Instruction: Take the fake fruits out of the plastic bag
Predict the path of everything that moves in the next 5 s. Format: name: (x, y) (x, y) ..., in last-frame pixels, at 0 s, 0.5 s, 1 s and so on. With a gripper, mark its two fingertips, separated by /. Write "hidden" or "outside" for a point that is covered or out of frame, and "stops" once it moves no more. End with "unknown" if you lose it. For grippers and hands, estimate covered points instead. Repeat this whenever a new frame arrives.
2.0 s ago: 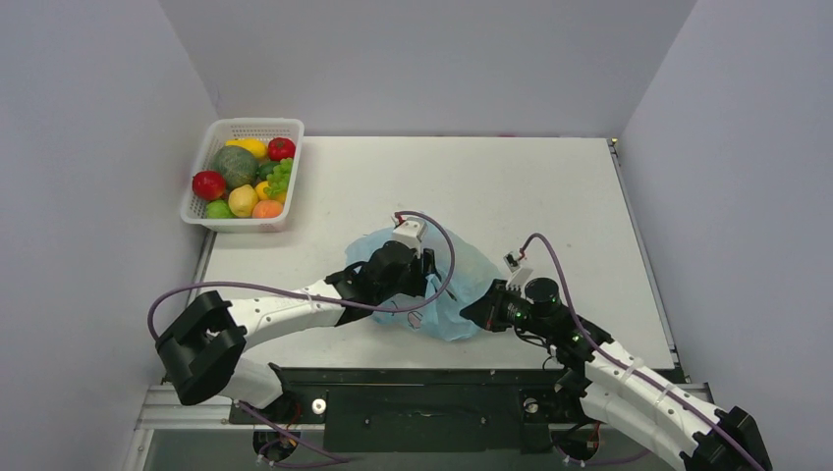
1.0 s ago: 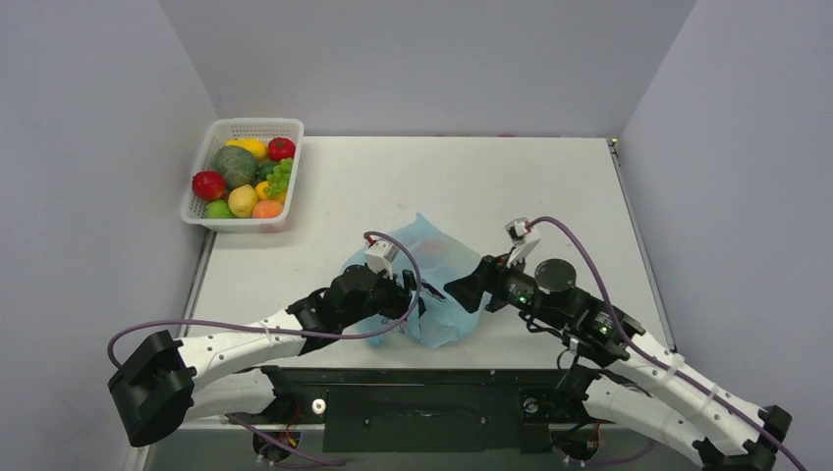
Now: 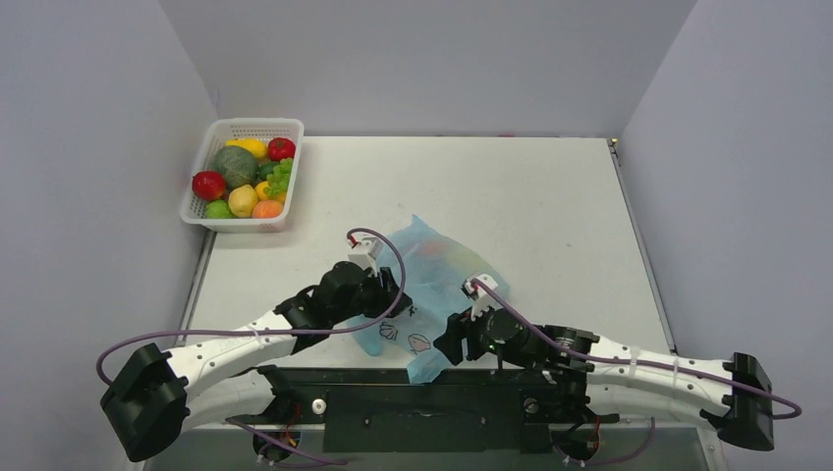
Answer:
light blue plastic bag: (427, 294) (427, 295) (428, 293) (424, 291) (421, 292) (419, 284) (433, 272) (445, 277) (449, 280) (455, 288) (471, 291)
dark red fake fruit: hidden hidden hidden (434, 279) (432, 280) hidden hidden hidden hidden (463, 289) (479, 294)
robot's left gripper: (398, 298)/(410, 299) (408, 279)/(410, 279) (402, 281)/(414, 282) (414, 309)/(430, 314) (409, 293)/(411, 293) (413, 280)/(430, 281) (426, 275)/(461, 280) (433, 291)/(467, 299) (432, 291)/(452, 295) (405, 286)/(430, 289) (431, 290)/(458, 298)
robot's right gripper: (435, 342)/(454, 328) (433, 311)/(463, 289) (446, 281)/(452, 278) (445, 272)/(447, 270) (444, 273)/(446, 272) (443, 271)/(445, 270) (453, 261)/(456, 260) (466, 277)/(468, 276) (477, 280)/(479, 280) (489, 300)/(491, 299) (494, 298)/(520, 300)

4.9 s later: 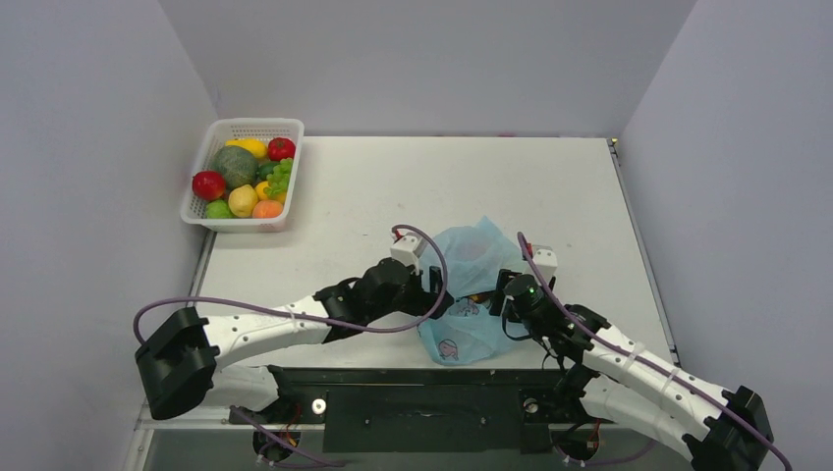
light blue plastic bag: (471, 291) (471, 291) (466, 299) (434, 291) (429, 289) stops
dark red fake fruit: (479, 294) (478, 291) (471, 295) (446, 287) (440, 286) (440, 286) (440, 286) (439, 286) hidden hidden hidden
robot's left gripper: (424, 291)/(452, 299) (426, 283)/(459, 290) (424, 274)/(426, 274) (381, 294)/(382, 294) (385, 297)/(387, 297) (384, 299)/(386, 298) (382, 299)/(384, 298) (359, 296)/(378, 294) (431, 316)/(442, 320) (441, 308)/(447, 309) (432, 292)/(440, 293)
robot's right gripper: (495, 297)/(520, 300) (485, 297)/(515, 298) (481, 317)/(508, 320) (471, 264)/(502, 264) (456, 284)/(495, 284) (428, 315)/(459, 318) (435, 308)/(459, 325) (443, 307)/(445, 308) (450, 312)/(452, 312) stops

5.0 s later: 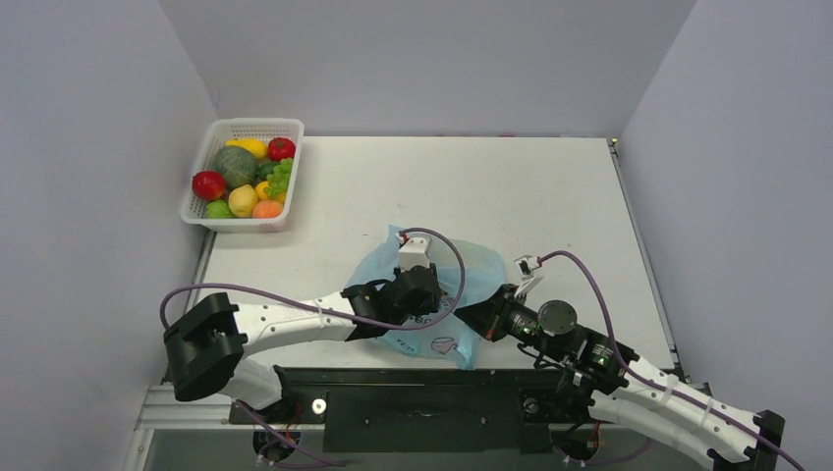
light blue plastic bag: (428, 294) (434, 284) (440, 274) (448, 269) (455, 267) (457, 268) (455, 269) stops
dark red fake fruit: hidden hidden hidden hidden hidden (462, 254) (421, 262) (291, 197) hidden (253, 172) (254, 173)
robot's left gripper: (431, 290)/(439, 291) (422, 268)/(451, 269) (424, 272)/(453, 274) (437, 256)/(467, 259) (445, 251)/(471, 254) (433, 258)/(460, 261) (416, 289)/(437, 294) (277, 218)/(306, 205) (238, 195)/(261, 179) (227, 174)/(250, 159) (222, 184)/(255, 164)
robot's right gripper: (455, 311)/(456, 311) (457, 311)/(458, 311) (461, 308)/(463, 307) (464, 308)/(465, 308) (466, 311)/(468, 311) (475, 304)/(477, 304) (477, 300)/(479, 299) (479, 300)/(481, 299) (477, 301)/(479, 300) stops

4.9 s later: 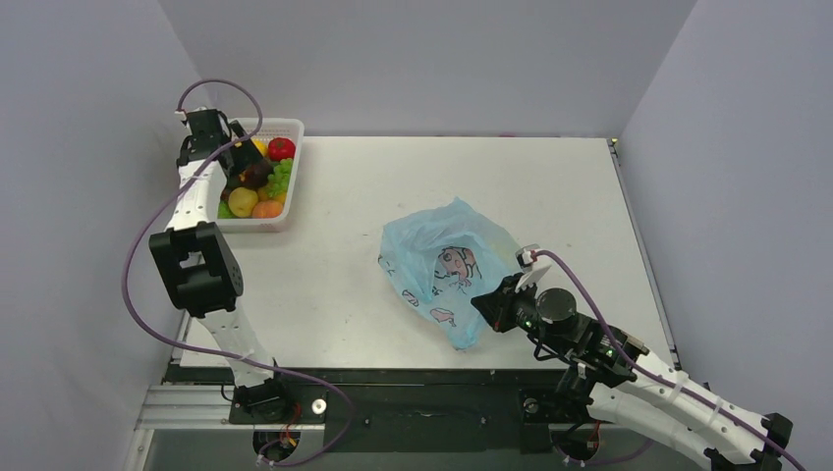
light blue plastic bag: (452, 269) (436, 262) (398, 264) (389, 310) (393, 310) (398, 308) (398, 306) (403, 292) (417, 278) (447, 266) (437, 277)
yellow fake mango: hidden hidden hidden (413, 301) (414, 288) hidden hidden (428, 275) (441, 267) (463, 248) hidden
robot's left gripper: (222, 181)/(255, 161) (265, 235)/(294, 213) (296, 282)/(324, 269) (318, 295)/(339, 285) (335, 307)/(358, 300) (403, 317)/(427, 321) (420, 300)/(439, 300) (400, 268)/(424, 264) (400, 262)/(437, 260) (439, 259)/(474, 262) (433, 268)/(454, 269)
robot's right gripper: (472, 300)/(474, 299) (452, 280)/(454, 279) (369, 296)/(371, 294) (413, 354)/(414, 352) (434, 304)/(436, 303) (441, 291)/(443, 290) (443, 301)/(445, 300) (445, 304)/(447, 303) (446, 306)/(447, 305) (451, 310)/(452, 309) (466, 323)/(468, 323)

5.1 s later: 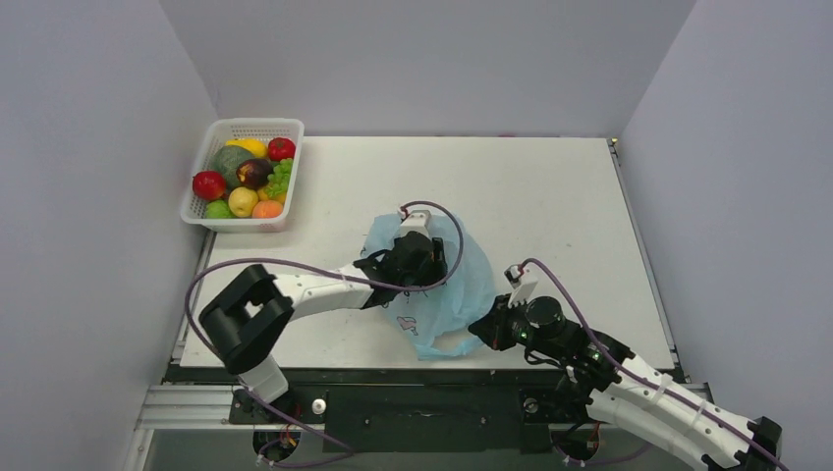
light blue plastic bag: (429, 282) (404, 295) (398, 296) (400, 295) (405, 291) (406, 292) (399, 305) (389, 308) (385, 286) (401, 279) (400, 280)
yellow fake mango: hidden hidden (415, 288) hidden hidden hidden hidden (393, 280) (396, 279) (388, 313) (331, 234)
robot's left gripper: (425, 267)/(446, 268) (385, 294)/(421, 292) (396, 283)/(414, 282) (402, 280)/(416, 279) (396, 276)/(425, 273) (404, 275)/(426, 274) (400, 281)/(421, 280) (376, 279)/(393, 276) (396, 279)/(408, 274) (394, 329)/(404, 327) (310, 230)/(335, 226)
robot's right gripper: (469, 328)/(471, 327) (474, 326)/(477, 326) (464, 330)/(466, 330) (464, 330)/(466, 329) (464, 329)/(466, 328) (463, 327)/(465, 326) (464, 323)/(466, 323) (457, 324)/(458, 324) (462, 316)/(464, 316) (478, 277)/(480, 277) (490, 291)/(493, 292)

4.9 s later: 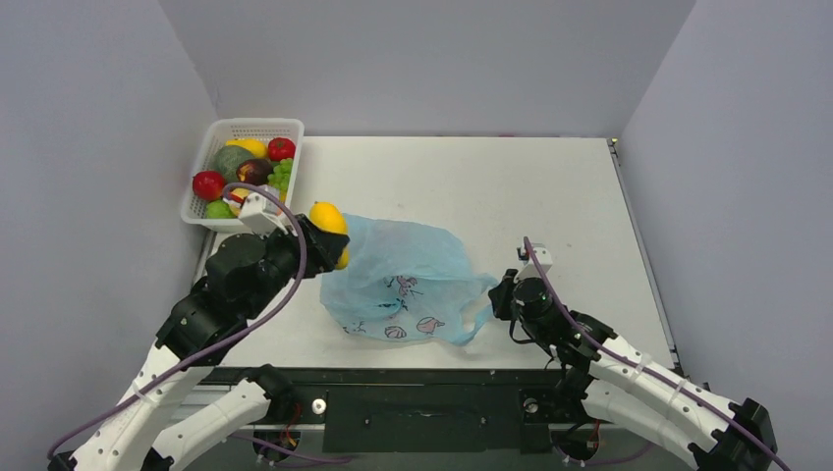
yellow fake mango: (331, 234) hidden (258, 129) (258, 136) stops
robot's left gripper: (323, 239)/(346, 236) (241, 208)/(262, 193) (251, 154)/(267, 140) (240, 152)/(265, 128) (292, 214)/(318, 192) (383, 299)/(410, 300) (411, 297)/(426, 299) (396, 267)/(408, 266) (381, 247)/(403, 239) (388, 259)/(413, 249) (392, 259)/(418, 248)
robot's right gripper: (490, 292)/(492, 292) (488, 292)/(490, 292) (487, 294)/(489, 294) (488, 293)/(491, 293) (479, 295)/(481, 295) (471, 296)/(473, 295) (460, 308)/(461, 307) (454, 314)/(456, 314) (454, 315)/(456, 314) (456, 302)/(486, 293) (427, 279)/(457, 262)

